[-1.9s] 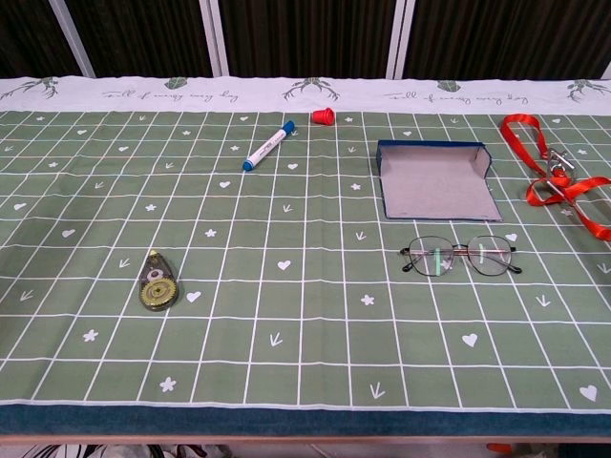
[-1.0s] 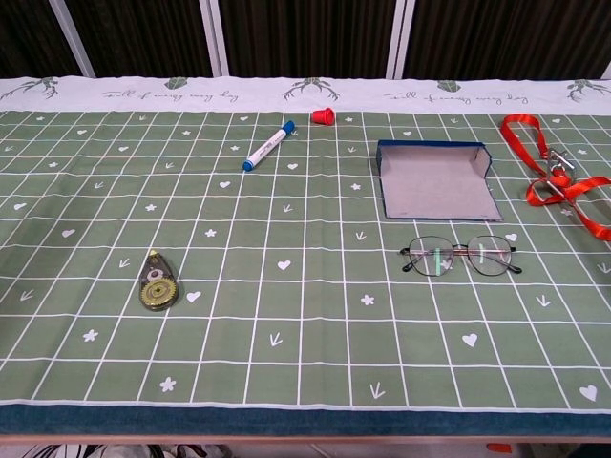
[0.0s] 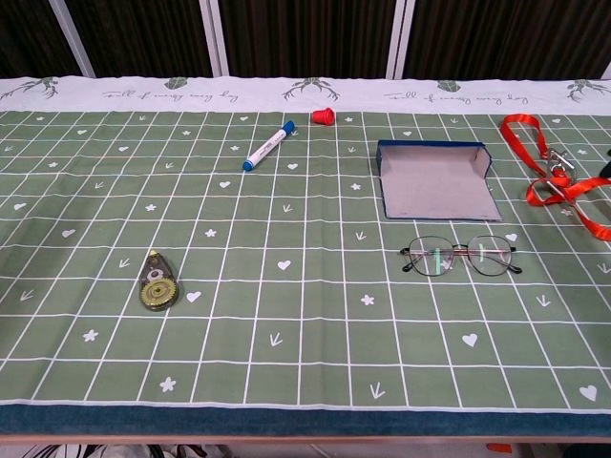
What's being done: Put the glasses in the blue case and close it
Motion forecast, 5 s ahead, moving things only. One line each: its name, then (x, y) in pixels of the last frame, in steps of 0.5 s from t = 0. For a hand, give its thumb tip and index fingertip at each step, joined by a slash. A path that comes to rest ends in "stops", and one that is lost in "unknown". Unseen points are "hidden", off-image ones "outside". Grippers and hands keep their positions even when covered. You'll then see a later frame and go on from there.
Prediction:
wire-frame glasses: (461, 257) (461, 257) (461, 257) (461, 257) (461, 256) (460, 253) (460, 252) (460, 252) (458, 234) (457, 181) (453, 159)
robot hand: (609, 229)/(600, 178) (536, 252)/(503, 212) (488, 250)/(472, 224) (455, 251)/(455, 234) (454, 247)/(452, 237) (456, 244)/(457, 239) (456, 243)/(457, 239) (456, 243)/(457, 239) (457, 224)/(459, 221) (455, 173)/(457, 170) (453, 153)/(454, 150)

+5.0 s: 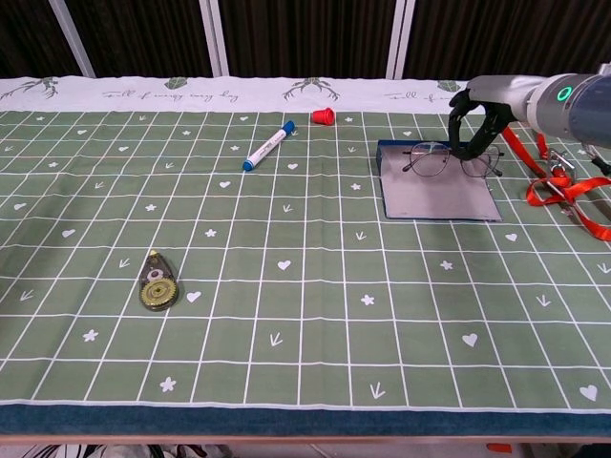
wire-frame glasses: (453, 159) (444, 162) (435, 161) stops
robot hand: (453, 153)/(454, 150) (441, 155)/(444, 152) (433, 154)/(436, 151) (437, 154)/(439, 151) (440, 155)/(442, 152) (441, 146)/(431, 124) (466, 174)/(444, 129) (482, 217)/(459, 170) (462, 227)/(444, 185) (451, 224)/(437, 190) (449, 223)/(436, 192)

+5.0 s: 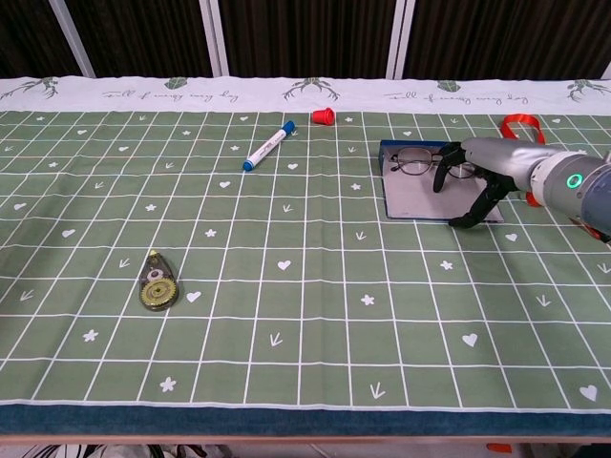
wire-frame glasses: (437, 163) (437, 162) (437, 161) (435, 157) (433, 151) (432, 146) (432, 146) (431, 146) (427, 157) (430, 174) (420, 172)
blue glasses case: (439, 181) (439, 181) (439, 179) (436, 172) (435, 159) (434, 151) (433, 151) (432, 151) (431, 161) (437, 175) (428, 173)
robot hand: (449, 223)/(436, 192) (447, 222)/(436, 192) (445, 220)/(434, 193) (443, 206)/(435, 186) (443, 186)/(435, 171) (440, 167)/(434, 156) (434, 158)/(433, 151) (432, 159)/(433, 152) (432, 168)/(433, 160) (442, 173)/(443, 164) (429, 168)/(429, 156)

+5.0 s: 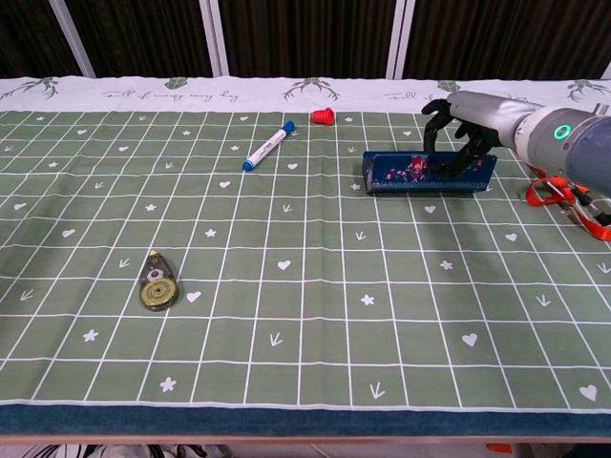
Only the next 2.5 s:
blue glasses case: (428, 173) (418, 161) (421, 156) (420, 158) (419, 161) (418, 162)
robot hand: (429, 168)/(429, 156) (418, 150)/(417, 139) (420, 140)/(421, 131) (415, 143)/(418, 135) (410, 143)/(411, 110) (415, 139)/(409, 81)

